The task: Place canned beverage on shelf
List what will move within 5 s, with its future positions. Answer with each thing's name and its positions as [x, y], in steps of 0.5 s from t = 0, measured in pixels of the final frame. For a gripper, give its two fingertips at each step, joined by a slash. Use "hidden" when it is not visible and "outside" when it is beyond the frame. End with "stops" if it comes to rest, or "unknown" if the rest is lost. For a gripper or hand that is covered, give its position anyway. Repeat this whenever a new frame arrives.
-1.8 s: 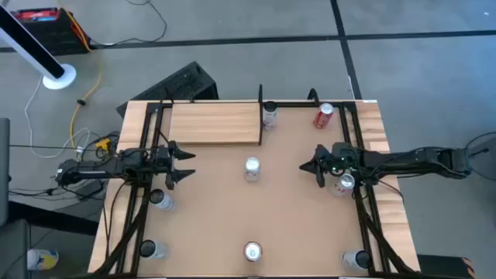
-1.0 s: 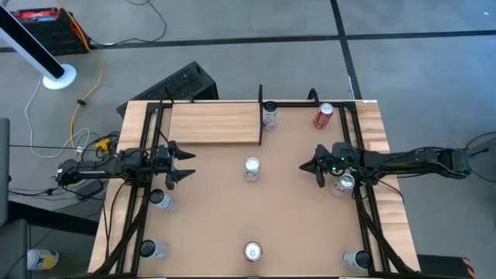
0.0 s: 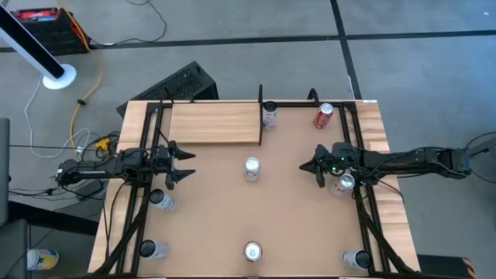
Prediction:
robot's left gripper: [196, 157]/[195, 171] [196, 157]/[195, 171] [196, 157]/[195, 171] [197, 162]/[194, 174] [196, 156]/[195, 167] [192, 145]/[192, 158] [203, 139]/[206, 154] [221, 141]/[224, 157] [232, 147]/[233, 163] [213, 136]/[216, 153] [199, 135]/[202, 152]
robot's right gripper: [299, 168]/[299, 167] [299, 168]/[299, 167] [299, 168]/[299, 167] [299, 167]/[299, 166] [296, 149]/[296, 148] [278, 161]/[278, 158] [275, 162]/[274, 153] [278, 166]/[277, 158] [270, 177]/[269, 169] [254, 174]/[252, 163] [251, 170]/[249, 153]

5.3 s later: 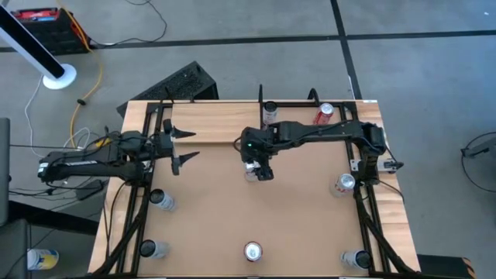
silver soda can: [252, 169] [252, 169] [251, 169] [245, 161] [233, 138] [238, 111] [244, 106] [248, 105] stops
robot's left gripper: [196, 134]/[199, 151] [195, 134]/[198, 152] [195, 136]/[198, 152] [195, 136]/[198, 153] [177, 130]/[181, 147] stops
robot's right gripper: [253, 171]/[250, 154] [253, 172]/[250, 155] [254, 174]/[251, 157] [252, 173]/[249, 158] [237, 140]/[236, 125] [242, 113]/[242, 99] [244, 106]/[245, 93] [249, 107]/[251, 94] [248, 108]/[249, 93] [244, 105]/[245, 87] [254, 121]/[254, 102]

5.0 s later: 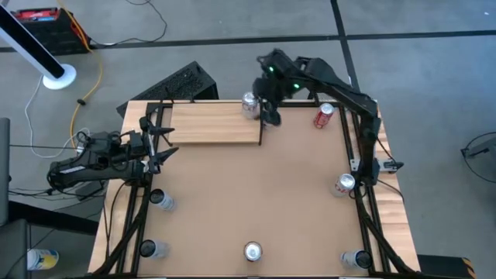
silver soda can: [343, 185] [343, 185] hidden hidden hidden hidden hidden [283, 174] [245, 153] [241, 129] [248, 126]
robot's right gripper: [254, 121]/[254, 102] [298, 177]/[302, 157] [332, 186]/[346, 173] [339, 189]/[354, 177] [342, 185]/[356, 173] [340, 188]/[354, 177] [332, 191]/[342, 181] [286, 180]/[292, 166] [245, 151]/[247, 136] [247, 131]/[249, 117] [252, 128]/[254, 114]

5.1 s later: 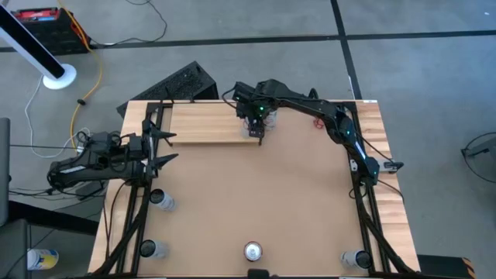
robot's right gripper: [253, 128]/[255, 114] [252, 128]/[254, 112] [249, 128]/[250, 112] [249, 128]/[250, 115] [242, 129]/[241, 115] [264, 139]/[265, 126] [274, 134]/[275, 132] [268, 127]/[268, 127] [261, 124]/[261, 124] [259, 120]/[259, 120] [271, 112]/[271, 112]

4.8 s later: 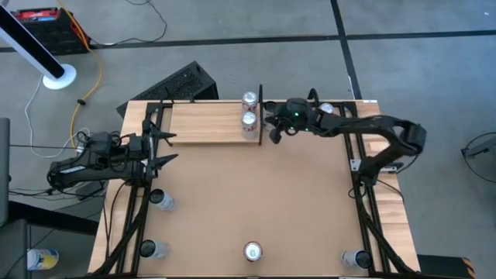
robot's left gripper: [176, 136]/[178, 154] [176, 136]/[178, 154] [176, 136]/[178, 154] [177, 136]/[178, 154] [177, 136]/[178, 154] [176, 136]/[178, 154] [177, 136]/[178, 154] [196, 144]/[196, 160] [193, 138]/[195, 154] [193, 142]/[194, 159] [194, 144]/[195, 160]
robot's right gripper: [265, 119]/[265, 119] [261, 100]/[261, 100] [253, 95]/[253, 95] [252, 97]/[252, 97] [251, 99]/[251, 99] [247, 101]/[247, 100] [262, 115]/[262, 115] [280, 164]/[281, 164] [287, 152]/[287, 152] [308, 108]/[310, 106] [314, 103]/[325, 98]

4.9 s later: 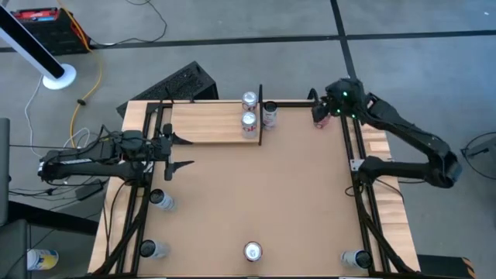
red soda can: [323, 116] [323, 116] [323, 116] [323, 116] [323, 116] [323, 118] [301, 135] [274, 156] [227, 136] [224, 115] [226, 111]
robot's right gripper: [311, 103]/[320, 98] [318, 107]/[331, 103] [320, 107]/[333, 103] [320, 107]/[336, 104] [318, 111]/[334, 108] [318, 112]/[331, 109] [305, 128]/[315, 122] [272, 156]/[277, 143] [226, 138]/[226, 122] [225, 116]/[224, 103] [226, 112]/[225, 99]

